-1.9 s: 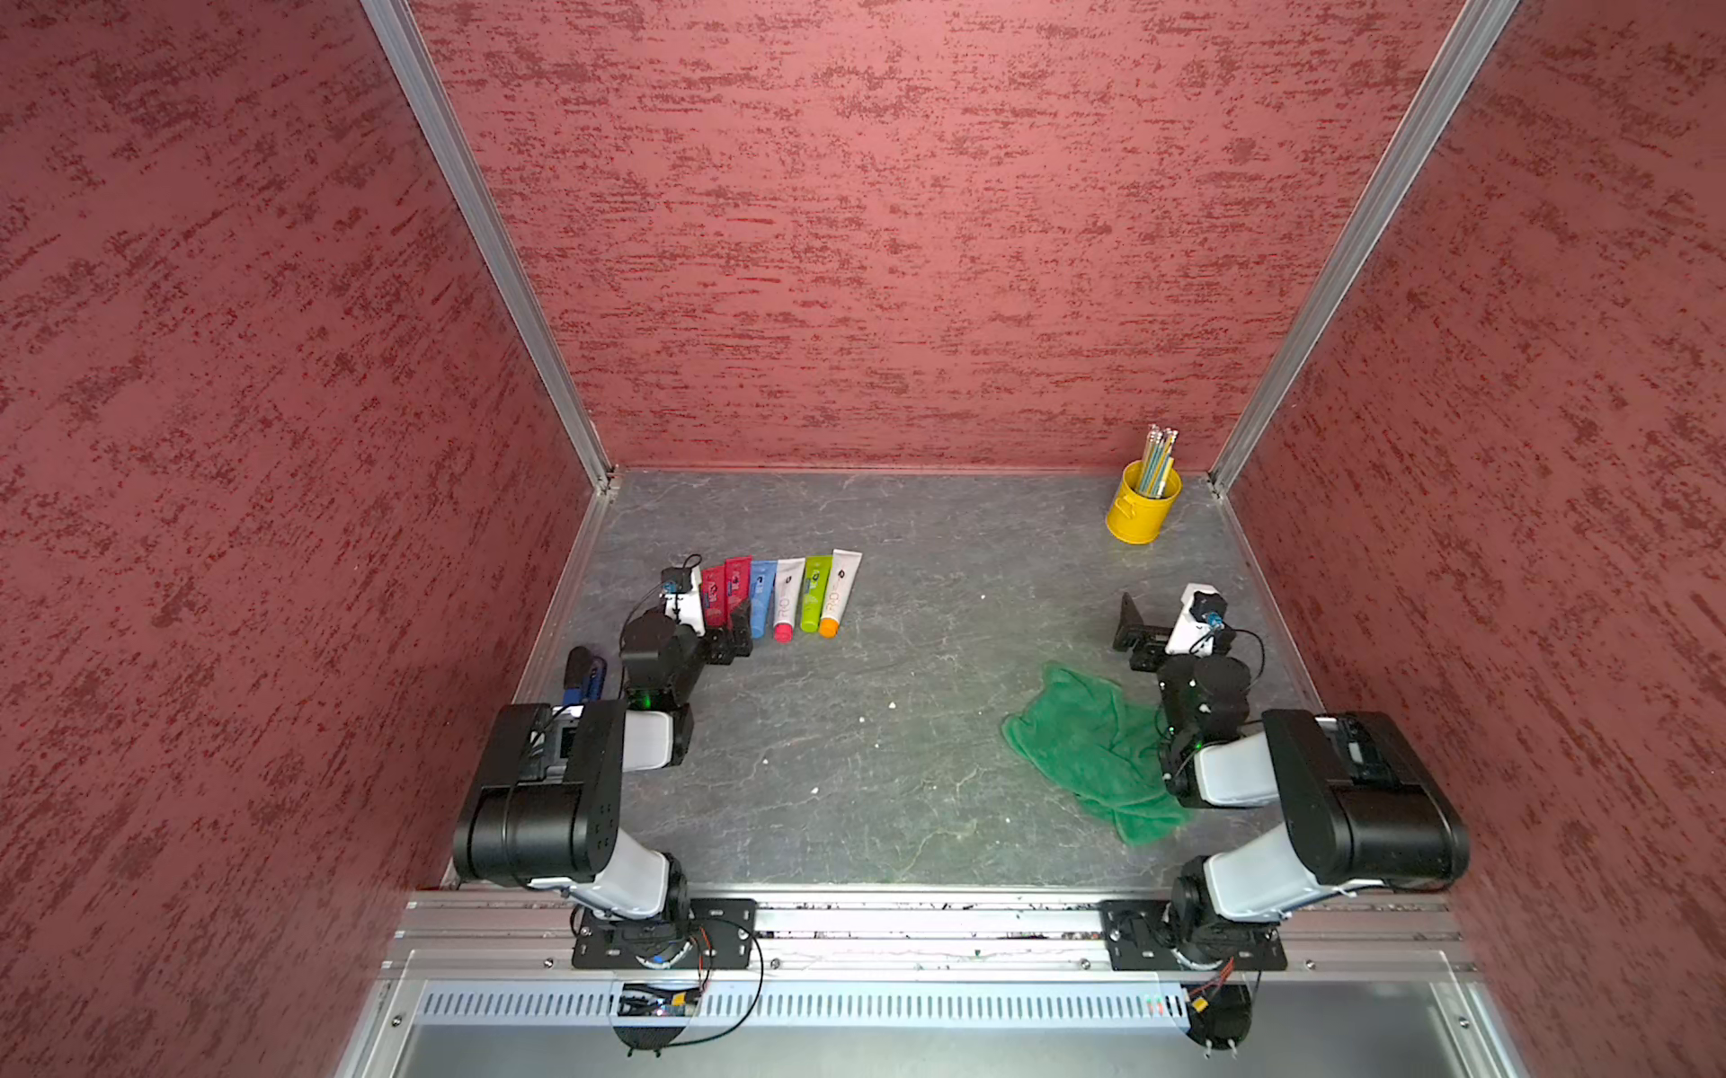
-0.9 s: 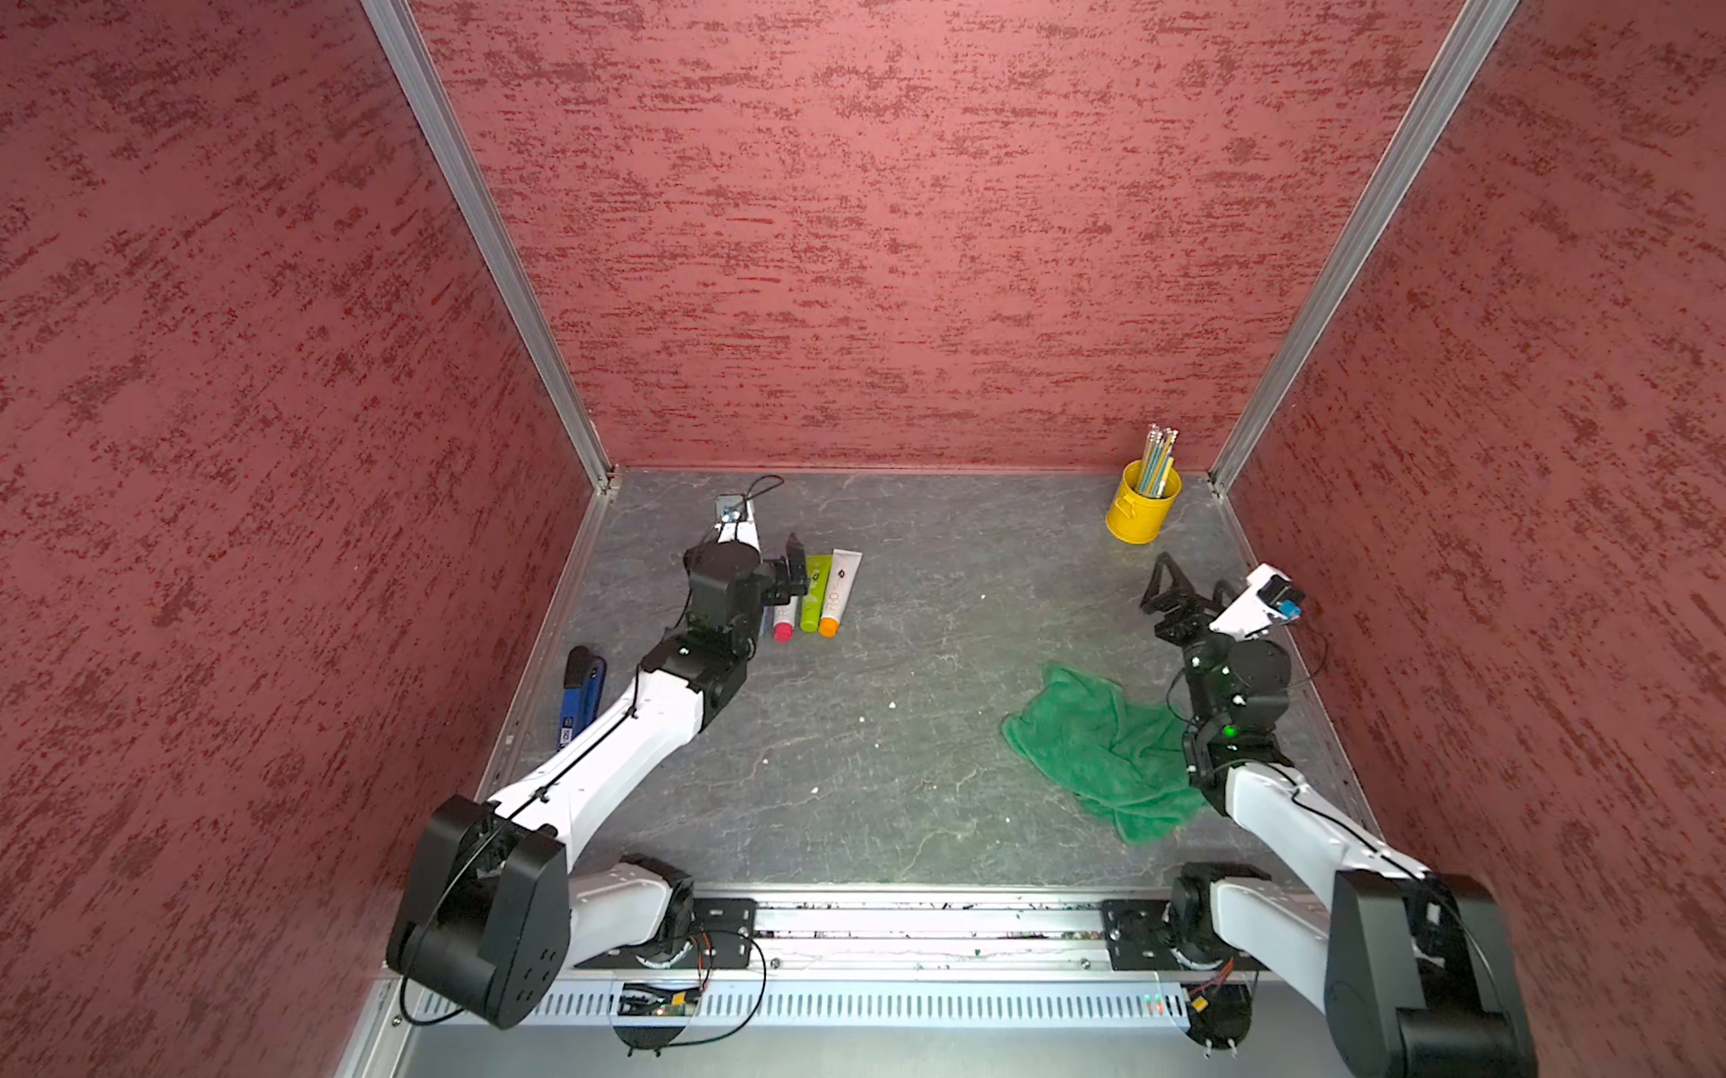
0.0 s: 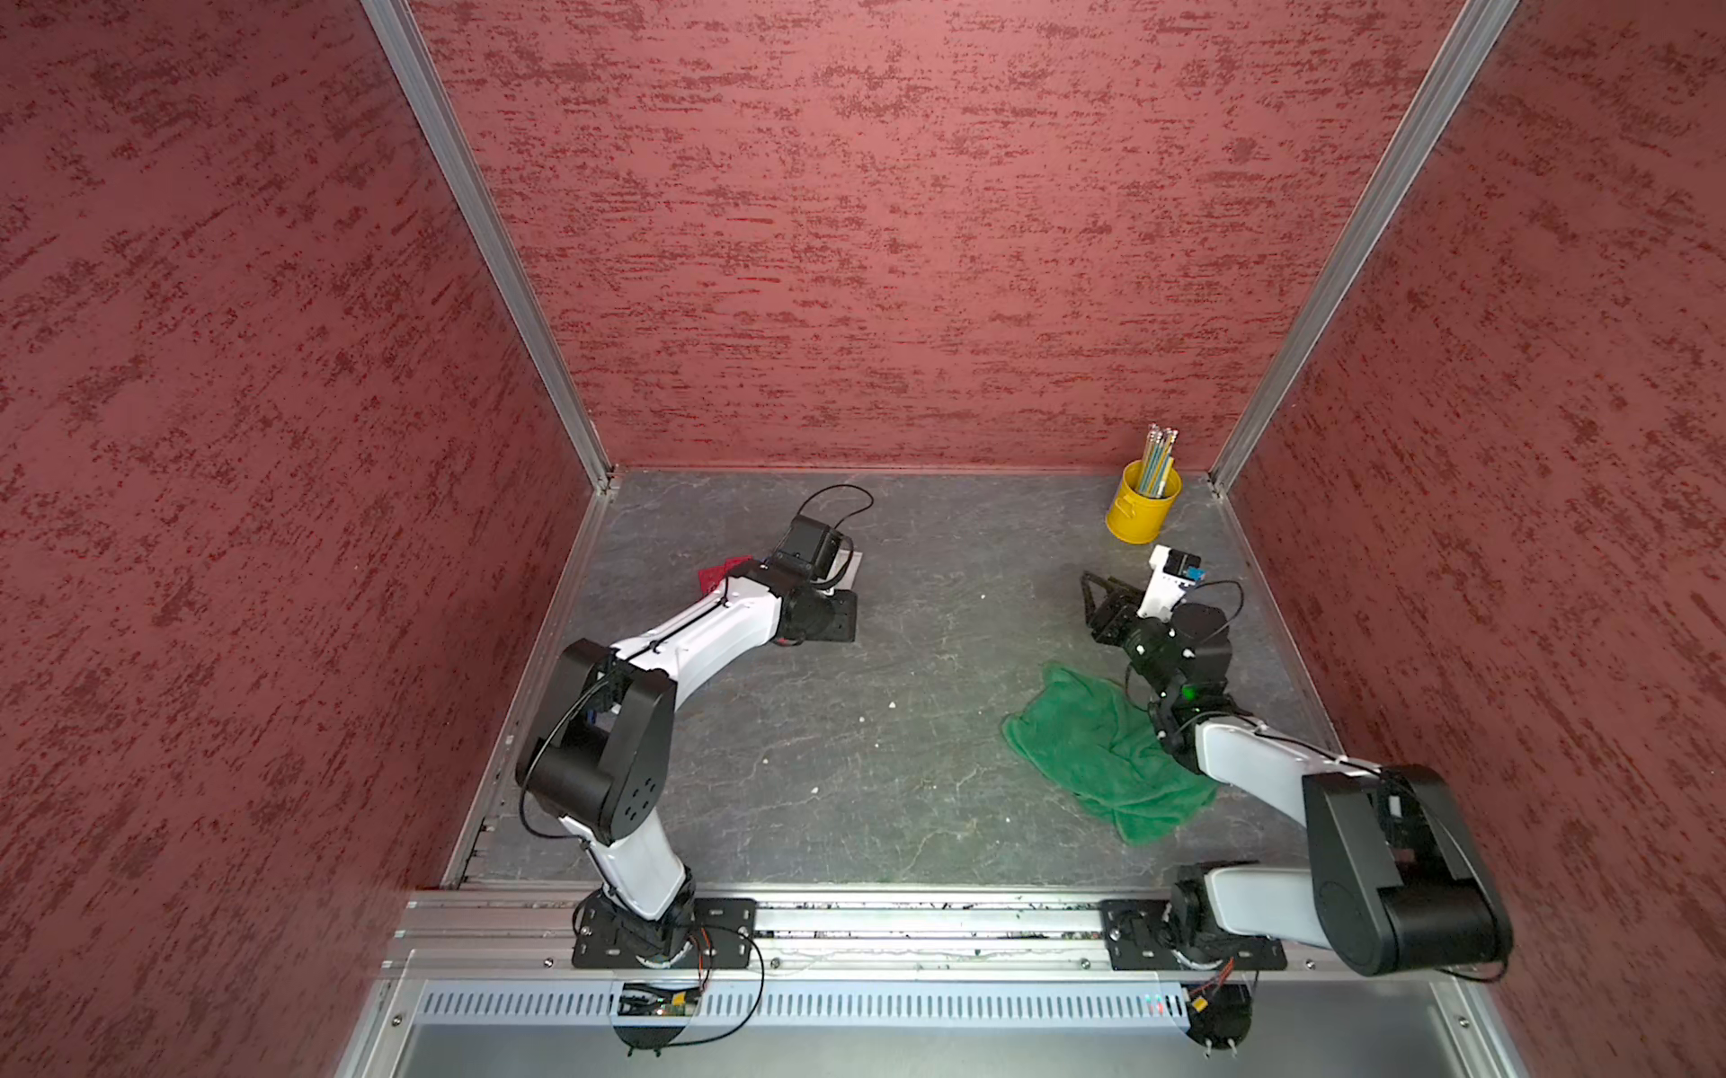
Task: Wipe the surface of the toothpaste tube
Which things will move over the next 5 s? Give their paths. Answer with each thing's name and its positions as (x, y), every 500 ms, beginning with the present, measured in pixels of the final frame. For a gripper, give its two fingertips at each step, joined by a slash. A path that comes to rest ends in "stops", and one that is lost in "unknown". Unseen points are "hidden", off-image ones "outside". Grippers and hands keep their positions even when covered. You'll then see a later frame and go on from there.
white toothpaste tube with orange cap: (839, 593) (839, 593) (839, 593) (839, 593) (871, 641) (903, 688) (925, 721) (928, 726) stops
green cloth: (1106, 752) (1106, 752) (1106, 752) (1106, 752) (1106, 752) (1106, 752) (1106, 752) (1106, 752) (1081, 732) (1050, 714) (1031, 719)
robot's left gripper: (818, 623)/(852, 624) (824, 619)/(850, 620) (819, 622)/(851, 624) (827, 621)/(852, 623) (838, 624)/(852, 626) (878, 720)/(893, 728) (892, 767)/(907, 778) (894, 770)/(909, 780) (900, 767)/(914, 777) (886, 758)/(926, 785) (888, 777)/(906, 788)
robot's right gripper: (1087, 575)/(1108, 580) (1085, 576)/(1101, 581) (1084, 575)/(1099, 578) (1084, 576)/(1098, 580) (1085, 576)/(1102, 581) (1069, 613)/(1100, 622) (1051, 712)/(1080, 720) (1063, 748)/(1092, 757) (1053, 706)/(1055, 706) (973, 647)/(974, 647) (939, 700)/(949, 700)

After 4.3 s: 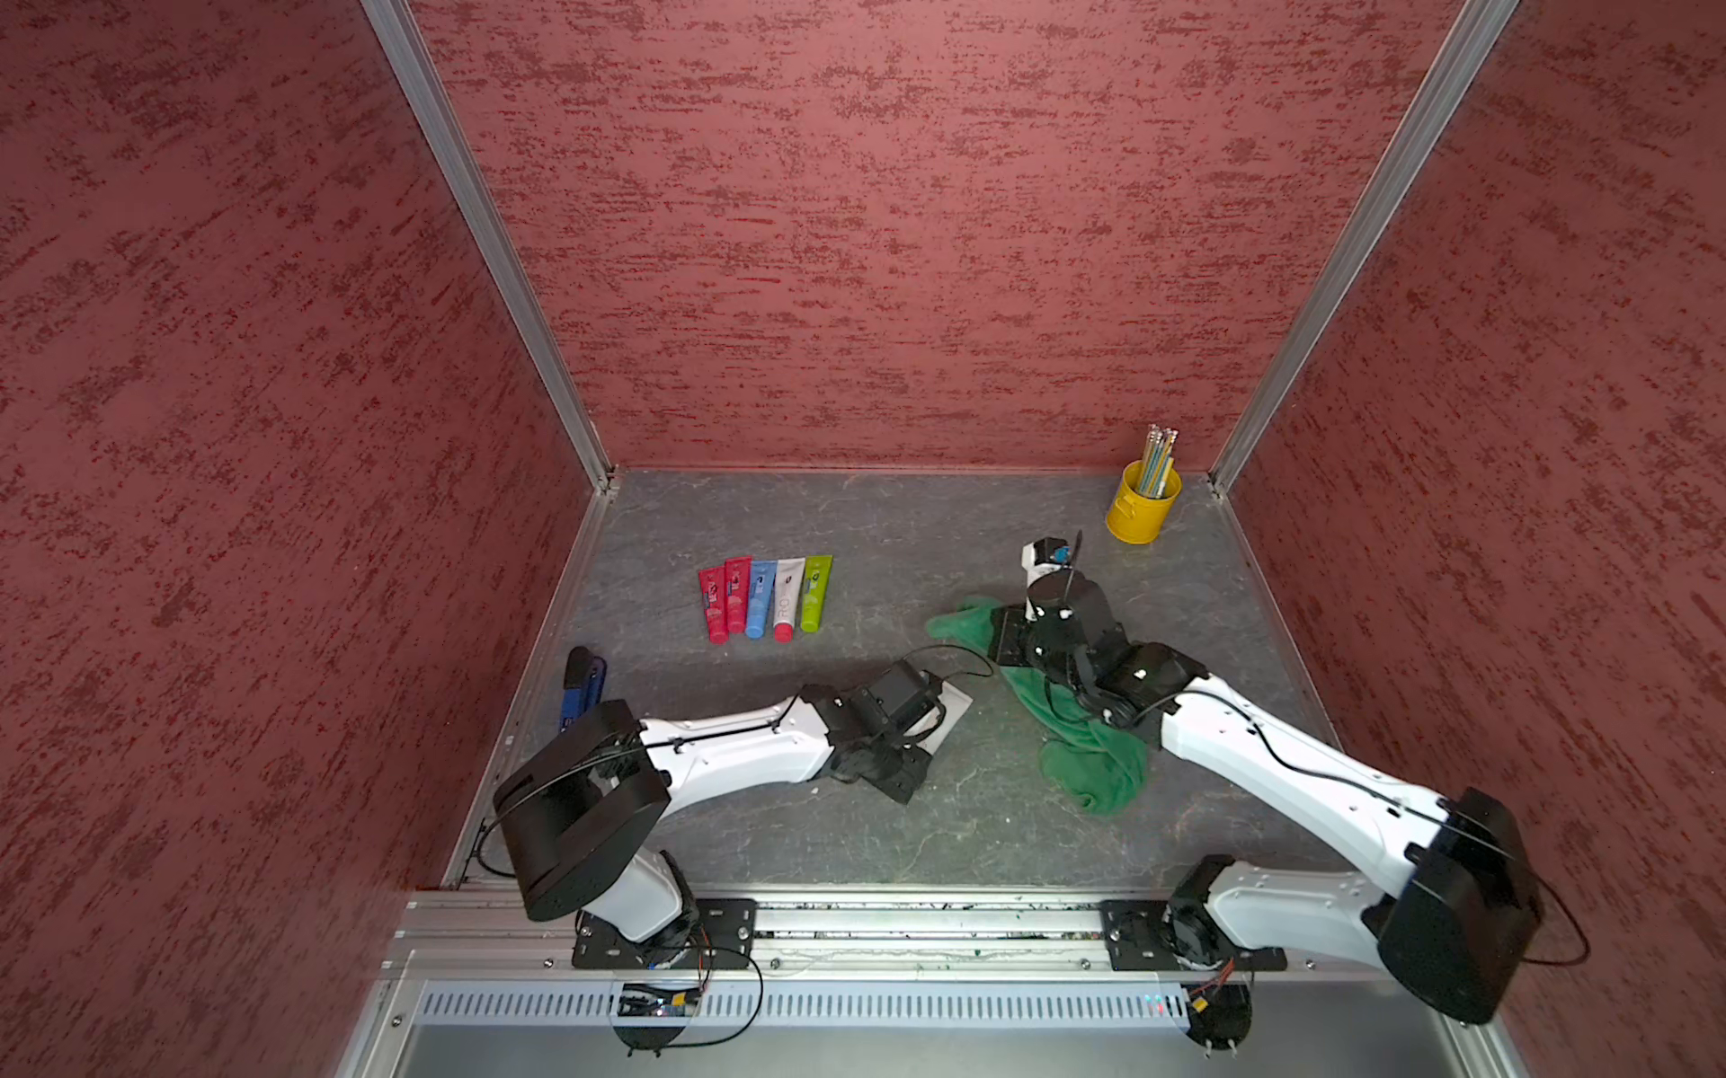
green cloth: (1057, 711) (1038, 717) (1019, 722) stops
robot's right gripper: (996, 616)/(998, 616) (957, 684)/(959, 684) (938, 719)/(942, 719) (929, 727)/(930, 727) (941, 688)/(942, 688) (929, 717)/(930, 717) (951, 697)/(952, 697) (931, 725)/(932, 725) (951, 702)/(952, 702) (924, 731)/(925, 731) (942, 701)/(943, 701)

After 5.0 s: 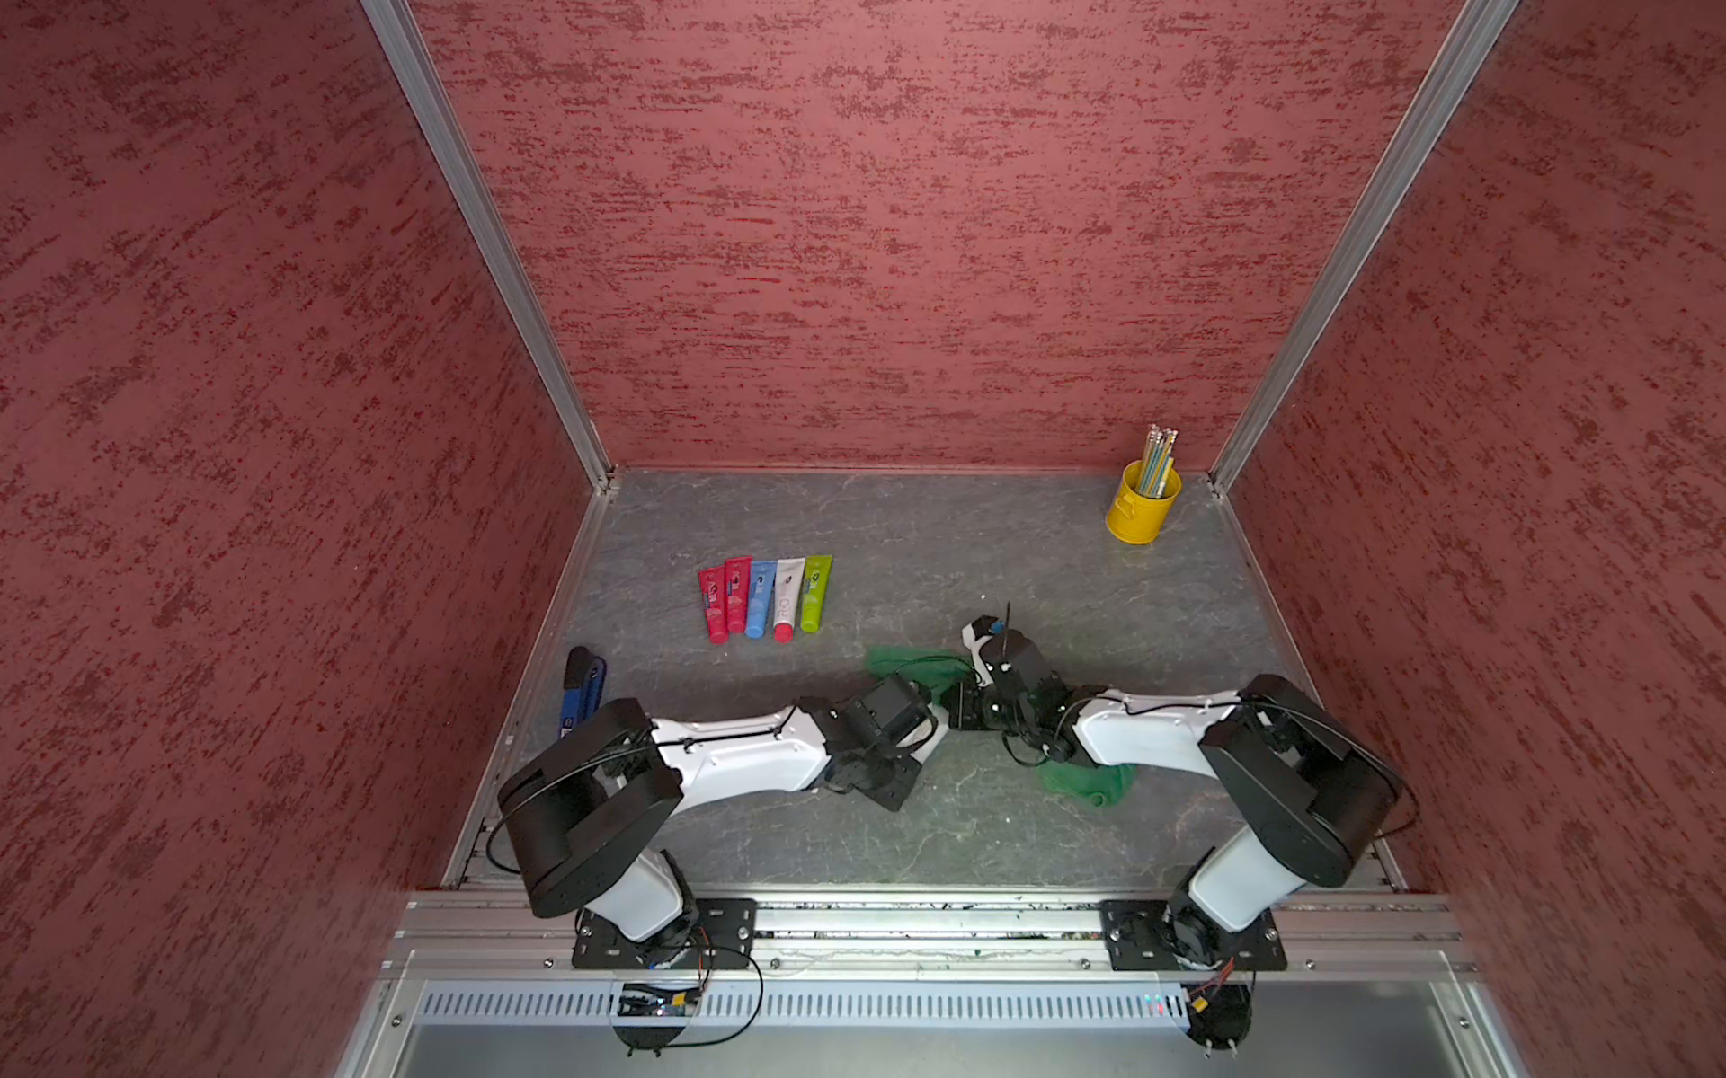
white toothpaste tube with orange cap: (922, 741) (924, 734) (925, 726) (923, 720) (920, 722) (922, 721) (919, 718) (889, 708) (864, 700) (856, 696) (848, 693)
green cloth: (1014, 717) (1028, 716) (1041, 714) (1063, 713) stops
robot's left gripper: (892, 778)/(906, 786) (892, 778)/(905, 787) (889, 776)/(902, 784) (885, 765)/(932, 794) (888, 716)/(912, 715) (900, 737)/(917, 735) (914, 735)/(916, 735) (873, 700)/(875, 700) (852, 712)/(853, 714) (871, 718)/(896, 739) (796, 697)/(831, 692)
robot's right gripper: (942, 701)/(943, 701) (916, 741)/(917, 741) (980, 680)/(981, 680) (1043, 658)/(1044, 658) (1041, 659)/(1042, 659) (1035, 660)/(1036, 661) stops

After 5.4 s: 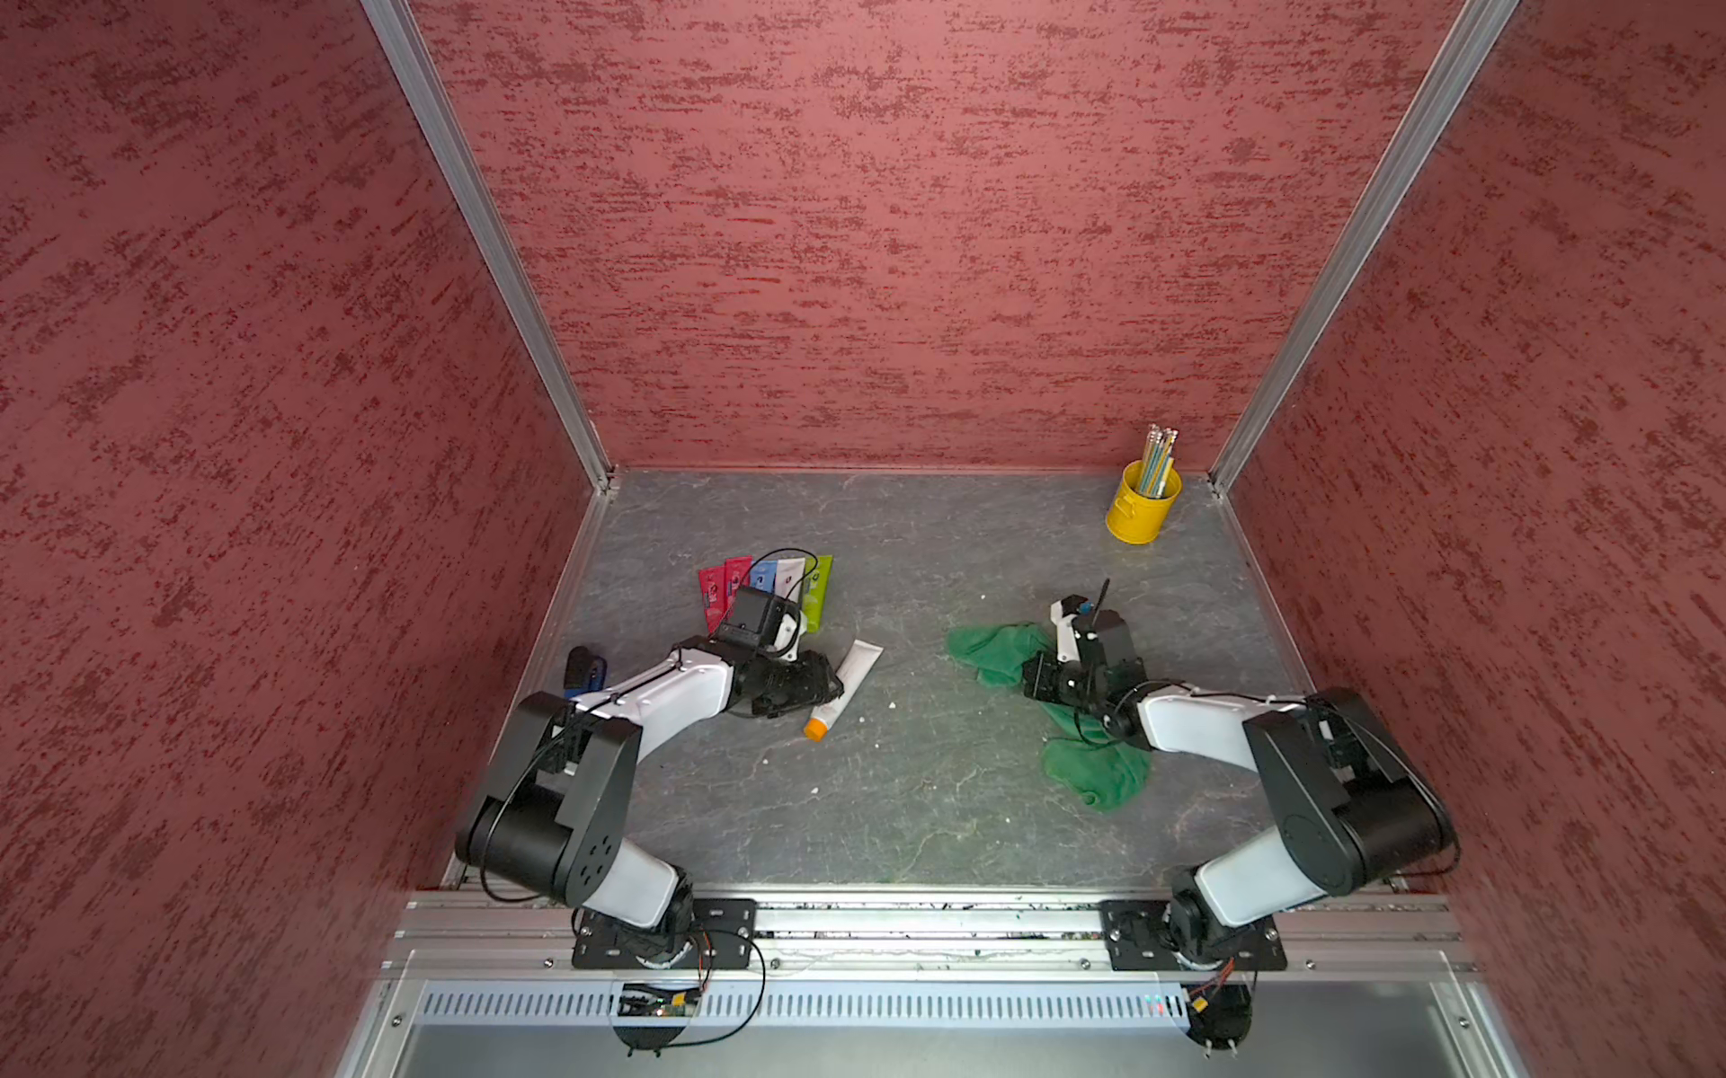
white toothpaste tube with orange cap: (841, 690) (855, 687) (868, 684) (887, 683) (903, 688) (902, 696) (901, 702) (905, 710) (910, 722) stops
green cloth: (1068, 711) (1068, 711) (1068, 711) (1068, 711) (1068, 711) (1068, 711) (1068, 710) (1062, 711) (1042, 715) (1020, 719) (1012, 718)
robot's left gripper: (813, 699)/(842, 691) (828, 704)/(841, 702) (843, 696)/(849, 697) (858, 691)/(861, 694) (869, 701)/(882, 718) (839, 699)/(878, 713) (857, 738)/(884, 749) (869, 752)/(885, 761) stops
robot's right gripper: (1025, 668)/(1026, 668) (1025, 668)/(1026, 668) (1024, 668)/(1025, 668) (1024, 668)/(1025, 668) (1024, 668)/(1025, 668) (1024, 668)/(1024, 668) (1024, 666)/(1025, 666) (999, 616)/(1000, 616) (930, 661)/(931, 661) (906, 716)/(906, 716) (912, 687)/(913, 687)

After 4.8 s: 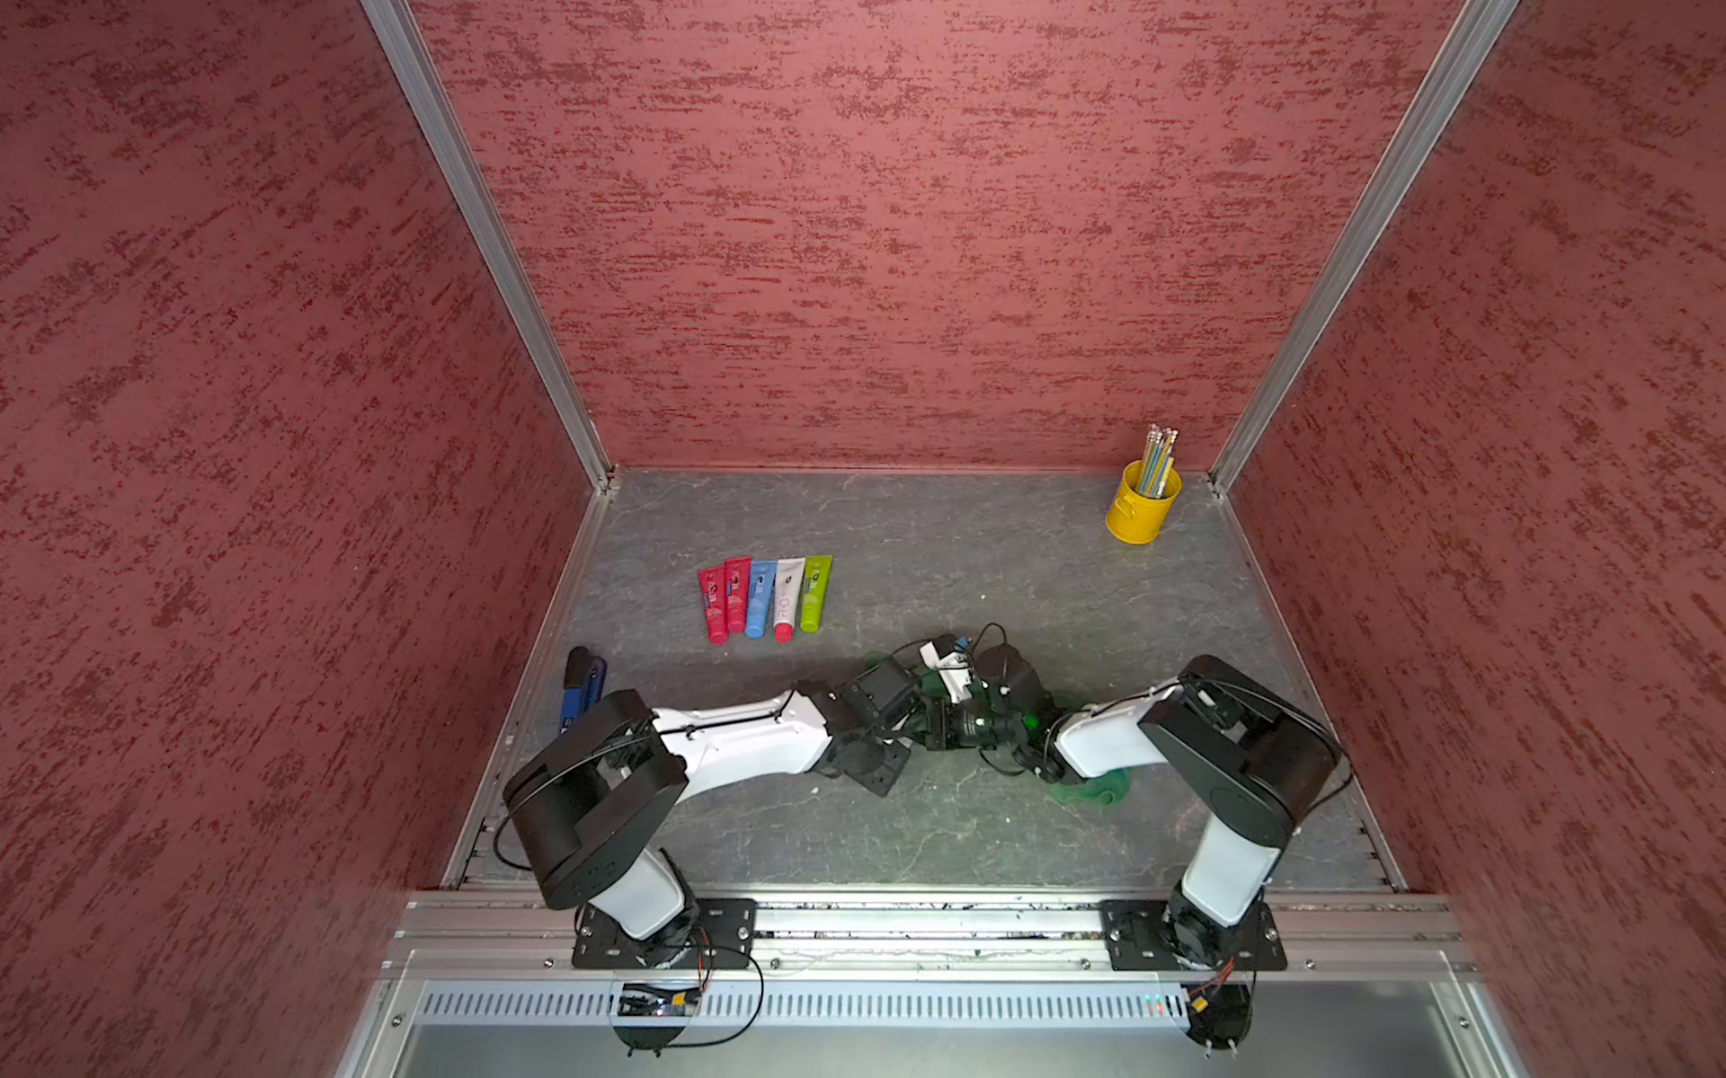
robot's right gripper: (896, 720)/(897, 720) (924, 685)/(925, 685) (891, 730)/(892, 731) (916, 710)/(920, 710) (928, 711)/(941, 711) (927, 676)/(949, 673) (923, 689)/(937, 688) (910, 720)/(911, 720) (926, 693)/(928, 693) stops

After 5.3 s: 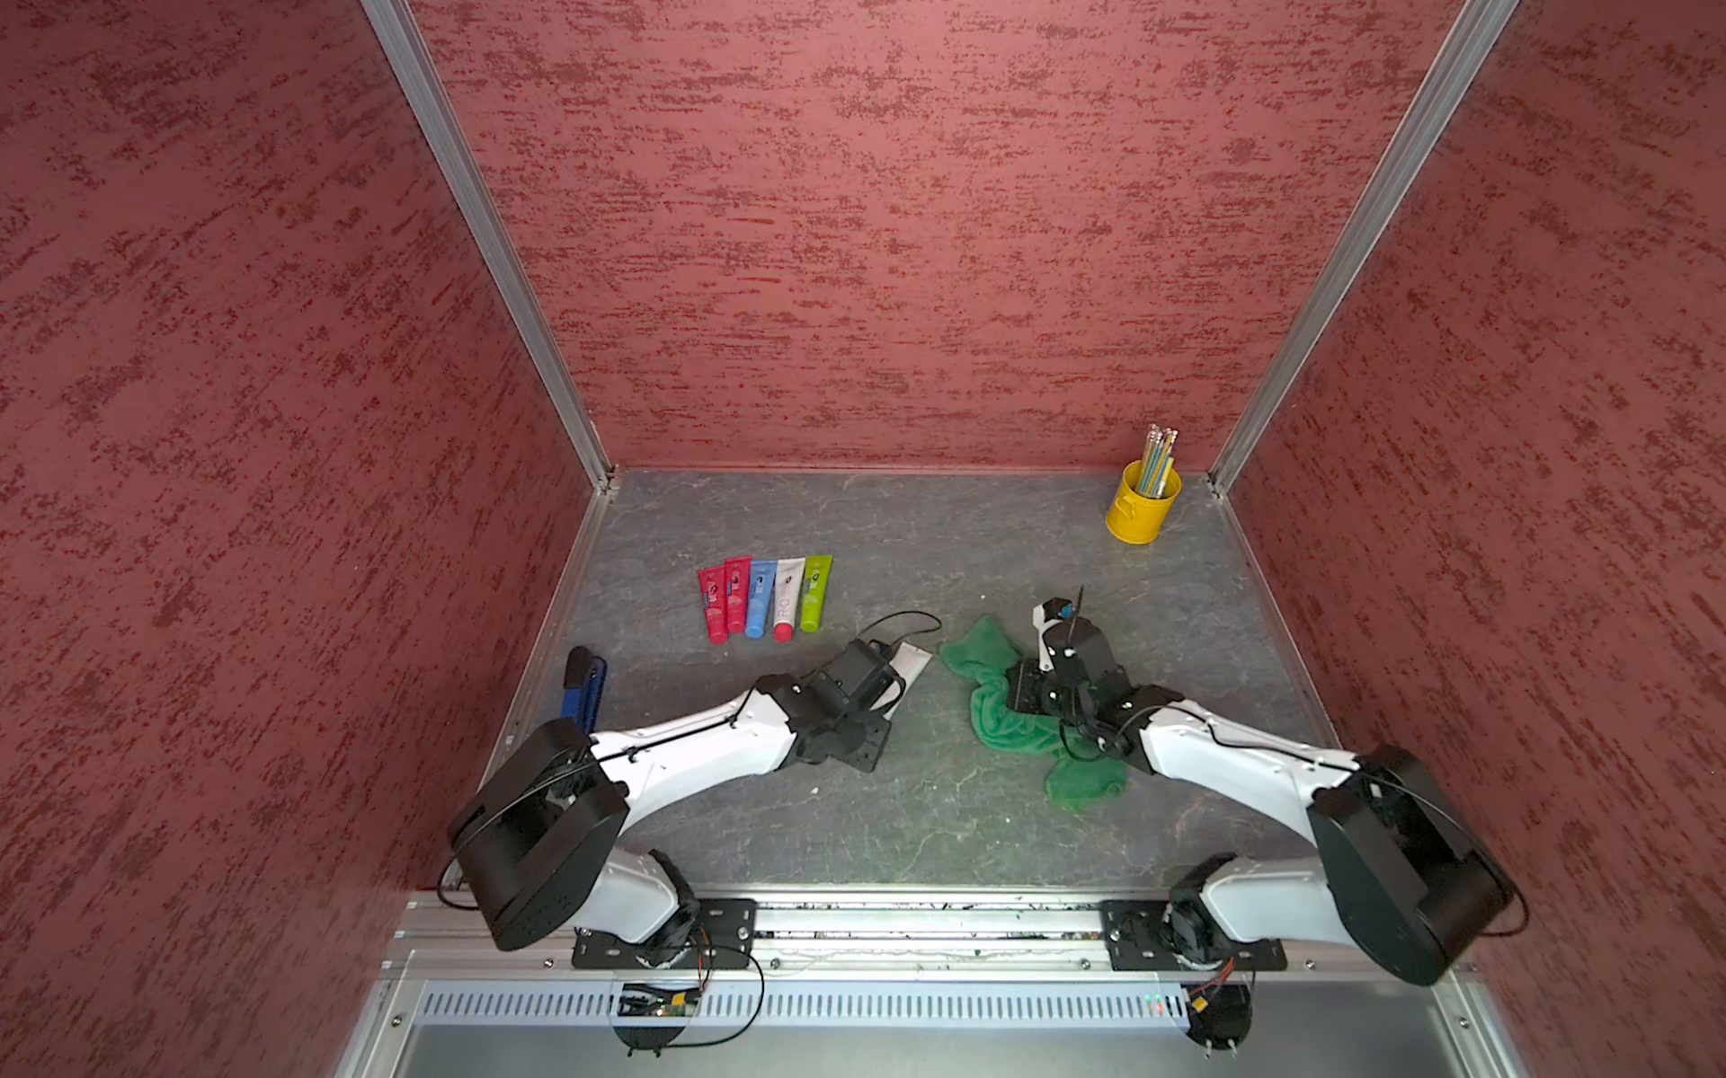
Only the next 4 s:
white toothpaste tube with orange cap: (895, 687) (952, 602) (987, 591) (1017, 598) (1041, 604) stops
green cloth: (1033, 714) (1026, 728) (1019, 737) (1012, 745) stops
robot's left gripper: (859, 733)/(874, 740) (931, 631)/(946, 634) (993, 619)/(1008, 620) (1023, 634)/(1042, 635) (1007, 623)/(1035, 622) (1039, 603)/(1060, 602) (1039, 615)/(1061, 614) (1035, 606)/(1052, 604) (1029, 600)/(1049, 599)
robot's right gripper: (1010, 676)/(1011, 676) (1012, 721)/(1014, 722) (998, 756)/(999, 756) (997, 763)/(998, 763) (983, 743)/(985, 743) (967, 728)/(970, 728) stops

